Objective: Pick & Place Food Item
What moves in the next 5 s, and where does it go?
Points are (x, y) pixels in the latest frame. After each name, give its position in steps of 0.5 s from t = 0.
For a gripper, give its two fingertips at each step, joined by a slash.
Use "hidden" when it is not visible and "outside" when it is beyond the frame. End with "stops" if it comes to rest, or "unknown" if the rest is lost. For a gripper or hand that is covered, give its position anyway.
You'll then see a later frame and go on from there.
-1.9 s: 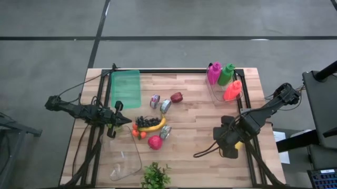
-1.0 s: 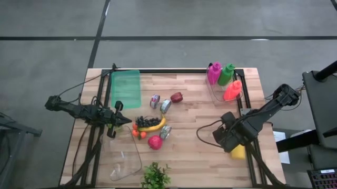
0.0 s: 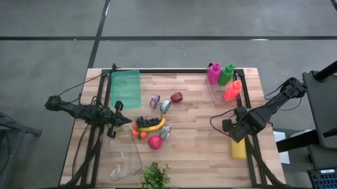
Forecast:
yellow squeeze bottle: (238, 145) (237, 145) (237, 146) (235, 149) (231, 150) stops
robot's right gripper: (229, 125)/(241, 124) (230, 126)/(243, 126) (228, 128)/(242, 129) (223, 133)/(235, 132) (221, 135)/(233, 133) (219, 135)/(231, 131) (220, 135)/(228, 133) stops

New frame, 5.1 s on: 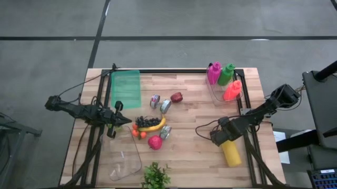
yellow squeeze bottle: (230, 151) (228, 148) (226, 139) (223, 126) (220, 113) (221, 104) (222, 94) (223, 87) stops
robot's right gripper: (221, 136)/(228, 134) (219, 134)/(226, 132) (217, 124)/(224, 122) (217, 111)/(224, 108) (213, 104)/(220, 99) (218, 89)/(226, 84) (222, 77)/(231, 74) (217, 78)/(226, 75) (215, 73)/(224, 72) (218, 70)/(227, 69) (219, 73)/(228, 72)

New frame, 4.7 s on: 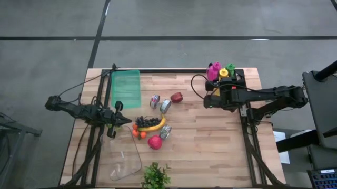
yellow squeeze bottle: (220, 83) (222, 87) (223, 90) (222, 91) stops
robot's right gripper: (219, 71)/(227, 71) (220, 74)/(228, 74) (221, 78)/(229, 78) (221, 79)/(229, 79) (220, 79)/(228, 79) (219, 79)/(229, 79) (217, 77)/(228, 76) (216, 85)/(227, 80) (212, 110)/(219, 100) (206, 124)/(210, 111) (203, 137)/(204, 124)

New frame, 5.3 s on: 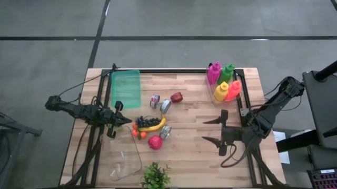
robot's right gripper: (203, 137)/(203, 123) (202, 127)/(203, 115) (202, 117)/(205, 105) (203, 142)/(198, 131) (198, 133)/(195, 121) (196, 127)/(194, 115) (192, 124)/(193, 112) (188, 105)/(192, 95) (187, 104)/(191, 94) (187, 109)/(187, 98) (180, 105)/(179, 95)

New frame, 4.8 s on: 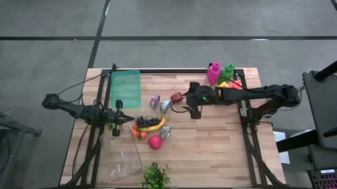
dark red apple: (176, 98) (176, 98) (176, 98) (176, 98) (177, 98) (177, 98) (177, 98) (177, 98) (176, 97) (174, 96) (168, 98)
robot's right gripper: (182, 107)/(182, 96) (178, 101)/(176, 92) (177, 100)/(174, 92) (176, 102)/(174, 93) (177, 104)/(174, 95) (177, 104)/(175, 96) (177, 102)/(175, 96) (177, 103)/(175, 96) (176, 101)/(175, 94) (174, 100)/(172, 93) (171, 106)/(169, 98)

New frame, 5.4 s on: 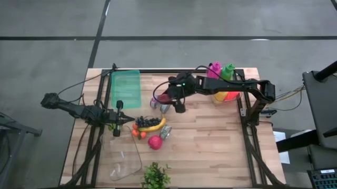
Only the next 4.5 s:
dark red apple: (164, 99) (162, 101) (161, 100) (154, 97) (144, 92) (137, 89) (135, 91) (136, 94) stops
robot's right gripper: (164, 104)/(163, 95) (162, 105)/(159, 97) (161, 106)/(159, 96) (157, 103)/(156, 94) (142, 98)/(142, 89) (135, 92)/(136, 85) (133, 95)/(134, 88) (135, 98)/(136, 91) stops

